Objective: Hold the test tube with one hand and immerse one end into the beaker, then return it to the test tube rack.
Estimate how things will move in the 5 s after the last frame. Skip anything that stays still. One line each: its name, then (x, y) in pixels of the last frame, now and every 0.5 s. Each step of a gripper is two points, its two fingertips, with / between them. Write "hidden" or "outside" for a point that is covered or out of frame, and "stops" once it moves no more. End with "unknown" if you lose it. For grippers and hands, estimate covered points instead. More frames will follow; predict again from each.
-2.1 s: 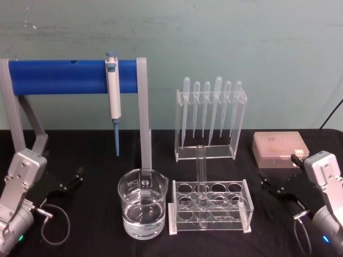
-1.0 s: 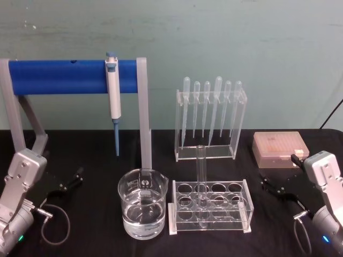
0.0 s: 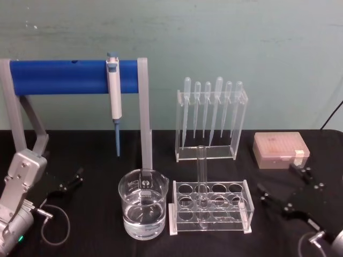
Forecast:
clear glass test tube: (202, 187) (202, 187) (202, 187) (202, 187) (204, 187) (207, 183) (209, 169) (212, 152) stops
robot's right gripper: (256, 188)/(286, 167) (210, 181)/(237, 161) (190, 172)/(215, 158) (183, 168)/(206, 154) (188, 163)/(201, 156) (193, 156)/(199, 153) (196, 142)/(202, 137) (198, 124)/(204, 119) stops

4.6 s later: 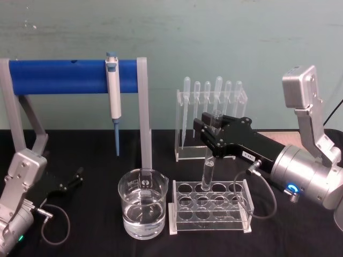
clear glass test tube: (212, 150) (212, 150) (212, 150) (210, 150) (192, 146) (155, 139) (145, 154) (142, 171) (141, 182) stops
robot's right gripper: (197, 124)/(203, 119) (197, 124)/(203, 119) (197, 124)/(203, 120) (197, 124)/(203, 119) (172, 115)/(178, 110) (132, 110)/(138, 104) (122, 132)/(128, 126) (123, 152)/(129, 146) (124, 163)/(129, 157) stops

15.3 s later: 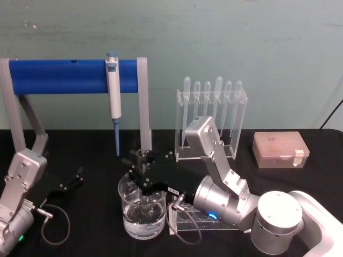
clear glass test tube: (144, 183) (144, 183) (144, 183) (144, 183) (144, 183) (144, 180) (142, 171) (147, 156) (165, 142) (200, 144) (211, 160)
robot's right gripper: (125, 163)/(131, 156) (125, 163)/(131, 156) (125, 163)/(131, 156) (125, 163)/(131, 156) (125, 163)/(131, 156) (126, 162)/(132, 156) (121, 149)/(127, 143) (122, 133)/(128, 126) (147, 115)/(153, 108) (187, 119)/(193, 113) (195, 138)/(201, 132)

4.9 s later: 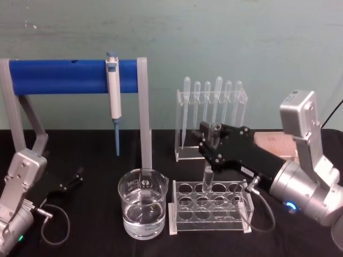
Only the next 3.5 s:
clear glass test tube: (211, 158) (208, 167) (206, 177) (205, 187) (203, 192) (202, 189) (208, 187) (208, 187)
robot's right gripper: (195, 135)/(201, 129) (192, 144)/(198, 138) (191, 154)/(197, 148) (190, 164)/(196, 159) (188, 171)/(196, 164) (185, 160)/(206, 141) (232, 136)/(263, 117) (272, 158)/(306, 145)

